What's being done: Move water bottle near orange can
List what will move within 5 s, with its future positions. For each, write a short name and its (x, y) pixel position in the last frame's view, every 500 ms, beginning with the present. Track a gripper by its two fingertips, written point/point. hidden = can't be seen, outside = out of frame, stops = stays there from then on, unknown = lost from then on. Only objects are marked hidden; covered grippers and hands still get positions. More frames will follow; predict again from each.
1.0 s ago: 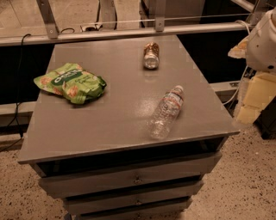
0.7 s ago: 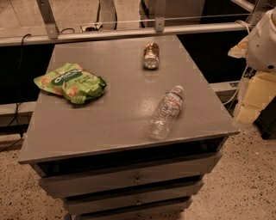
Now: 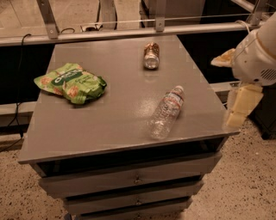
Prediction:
clear plastic water bottle: (167, 113) (167, 113) (167, 113) (165, 112) (160, 111) (164, 104) (169, 96) (176, 79) (178, 76) (178, 68) (177, 64)
robot gripper: (211, 63)/(226, 130) (188, 67)/(208, 129) (167, 68)/(191, 127) (155, 78)/(178, 129) (154, 93)/(166, 124) (160, 89)/(171, 115) (166, 84)/(176, 105) (174, 67)/(184, 88) (176, 64)/(185, 85) (175, 57)/(184, 77) (174, 53)/(182, 72)

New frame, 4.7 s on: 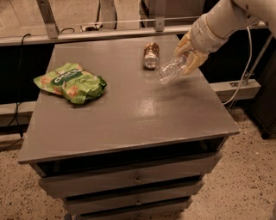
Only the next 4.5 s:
clear plastic water bottle: (178, 65) (176, 63) (173, 62) (171, 61) (169, 60) (168, 58) (169, 60) (171, 64) (173, 68) (171, 67)
robot gripper: (175, 55)/(184, 74) (173, 53)/(180, 71) (171, 52)/(176, 71) (169, 52)/(173, 70) (166, 52)/(170, 69) (165, 48)/(170, 68) (168, 40)/(174, 69) (172, 30)/(181, 70) (176, 19)/(187, 72) (188, 12)/(194, 69)

